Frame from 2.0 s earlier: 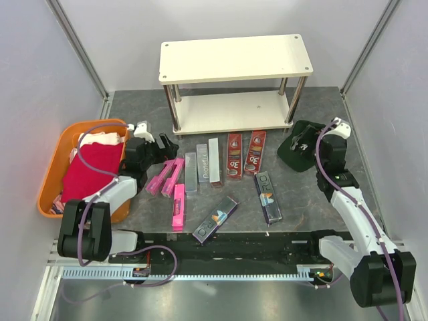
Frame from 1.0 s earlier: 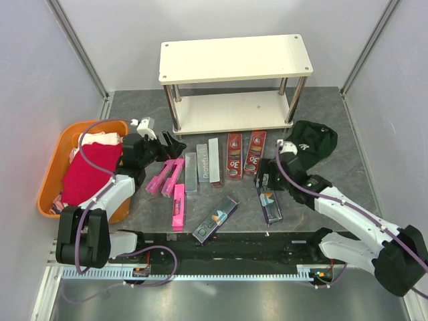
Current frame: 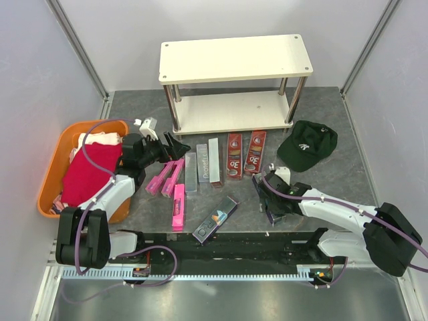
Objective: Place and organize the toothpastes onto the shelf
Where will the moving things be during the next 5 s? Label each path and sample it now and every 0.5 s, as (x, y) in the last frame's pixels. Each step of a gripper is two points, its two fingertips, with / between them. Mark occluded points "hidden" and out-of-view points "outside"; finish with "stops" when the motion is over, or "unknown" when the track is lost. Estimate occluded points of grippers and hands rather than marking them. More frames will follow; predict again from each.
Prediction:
silver and purple R&O toothpaste box: (267, 199) (269, 197) (261, 179) (251, 160) (242, 157) (238, 154) (231, 150) (221, 148) (219, 151) (217, 150) (216, 145)
robot's left gripper: (175, 148)/(189, 147) (183, 144)/(194, 144) (203, 150)/(212, 151) (231, 153)/(240, 156) (241, 152)/(248, 152) (246, 150)/(248, 150) (233, 144)/(234, 143) (225, 142)/(225, 143) (224, 146)/(224, 146) (224, 146)/(222, 145) (208, 137)/(212, 138)
robot's right gripper: (263, 208)/(282, 209) (265, 208)/(278, 208) (258, 191)/(271, 190) (246, 172)/(258, 171) (238, 168)/(250, 167) (238, 168)/(250, 168) (228, 163)/(248, 160) (223, 159)/(238, 154) (217, 168)/(224, 163) (218, 167)/(221, 165) (219, 159)/(222, 158)

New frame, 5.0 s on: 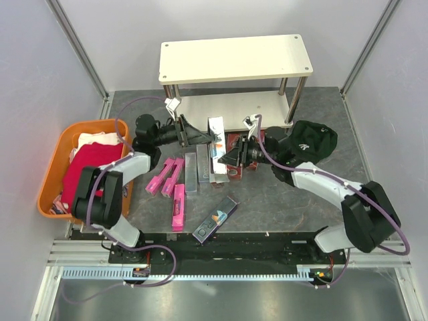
silver and purple R&O toothpaste box: (217, 146) (204, 130) (200, 106) (194, 108) (188, 116) (188, 118) (189, 120) (190, 117) (196, 117) (190, 111) (188, 110)
robot's left gripper: (210, 138)/(212, 138) (187, 136)/(201, 136) (184, 139)/(199, 139) (184, 141)/(199, 141) (183, 140)/(198, 141) (182, 142)/(198, 142) stops
robot's right gripper: (219, 160)/(223, 159) (205, 141)/(208, 141) (200, 116)/(202, 117) (194, 119)/(197, 120) (191, 120)/(197, 122) (194, 124)/(197, 125) (194, 129)/(196, 130) (196, 122)/(198, 123) (203, 123)/(204, 123) (194, 115)/(195, 116) (190, 114)/(196, 120)

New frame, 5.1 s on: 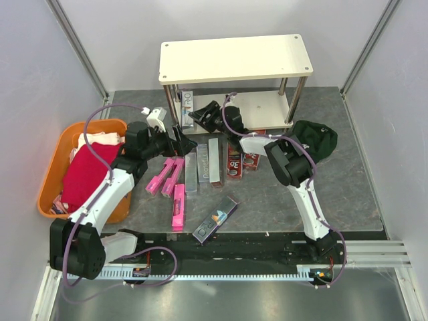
silver and purple R&O toothpaste box: (215, 219) (215, 219) (215, 219) (215, 219) (215, 219) (215, 219) (215, 218) (218, 193) (209, 160) (211, 158) (212, 151)
robot's left gripper: (180, 143)/(196, 143) (180, 145)/(196, 146) (194, 168)/(211, 171) (205, 186)/(222, 193) (218, 197)/(235, 208) (224, 203)/(235, 211) (224, 200)/(234, 207) (224, 172)/(234, 176) (208, 141)/(218, 140) stops
robot's right gripper: (190, 115)/(196, 121) (201, 119)/(212, 124) (228, 141)/(245, 145) (240, 153)/(258, 157) (242, 155)/(261, 159) (245, 155)/(264, 160) (246, 156)/(265, 160) (248, 154)/(267, 157) (226, 160)/(244, 161) (208, 161)/(221, 162) (206, 165)/(213, 166)

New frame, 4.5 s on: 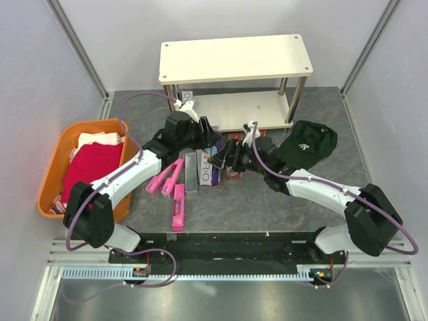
silver and purple R&O toothpaste box: (211, 159) (212, 152) (213, 145) (213, 136) (205, 116) (201, 111) (201, 112) (204, 113) (201, 112) stops
robot's left gripper: (210, 139)/(220, 138) (210, 138)/(219, 137) (202, 136)/(220, 134) (184, 131)/(205, 129) (179, 134)/(200, 132) (180, 136)/(201, 135) (180, 137)/(202, 135) (182, 138)/(203, 137) (182, 139)/(203, 137) (183, 140)/(204, 139) (189, 148)/(210, 147)
robot's right gripper: (208, 161)/(222, 162) (206, 165)/(213, 166) (206, 163)/(212, 164) (206, 141)/(211, 142) (200, 118)/(205, 120) (199, 117)/(204, 119) (199, 111)/(210, 116) (205, 112)/(214, 115) (202, 111)/(209, 113) (200, 110)/(210, 114) (216, 120)/(228, 126)

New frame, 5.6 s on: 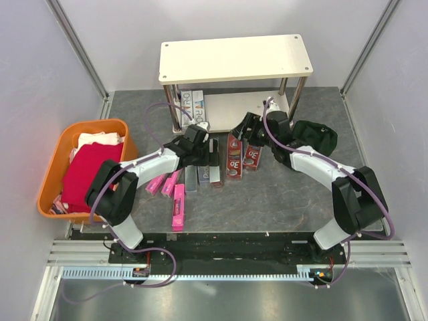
red 3D toothpaste box with silver side: (215, 162) (219, 162) (219, 161) (215, 158) (206, 145) (216, 145) (215, 144) (213, 143) (213, 131) (221, 113) (215, 106)
robot's left gripper: (202, 161)/(220, 162) (212, 158)/(227, 159) (219, 158)/(224, 158) (211, 154)/(216, 154) (201, 142)/(203, 141) (210, 143)/(210, 141) (209, 142)/(209, 140) (201, 140)/(206, 140) (182, 140)/(196, 140) (179, 143)/(194, 143) (180, 144)/(194, 143)
robot's right gripper: (231, 132)/(245, 136) (234, 145)/(248, 148) (236, 148)/(251, 152) (232, 153)/(245, 156) (223, 149)/(230, 150) (217, 151)/(222, 151) (213, 154)/(215, 155) (212, 153)/(215, 153) (214, 140)/(218, 139) (221, 120)/(225, 120) (215, 111)/(219, 112)

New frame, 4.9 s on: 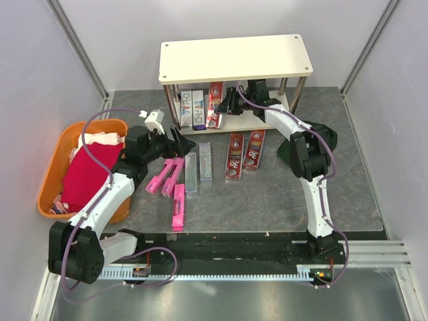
red 3D toothpaste box: (235, 156) (235, 156) (235, 156) (235, 156) (235, 156) (235, 156) (235, 156) (234, 156) (234, 156) (227, 162) (230, 153)
robot's left gripper: (179, 143)/(194, 143) (180, 143)/(195, 143) (181, 144)/(196, 143) (182, 145)/(196, 144) (194, 149)/(208, 150) (220, 158)/(235, 162) (226, 157)/(241, 160) (229, 153)/(244, 155) (231, 151)/(244, 153) (225, 158)/(237, 158) (229, 149)/(238, 148)
robot's right gripper: (216, 112)/(219, 112) (214, 114)/(222, 116) (215, 111)/(223, 113) (213, 111)/(222, 114) (223, 113)/(237, 117) (241, 125)/(258, 128) (248, 147)/(266, 149) (248, 147)/(266, 149) (247, 149)/(264, 152) (244, 157)/(259, 160) (234, 157)/(246, 161)

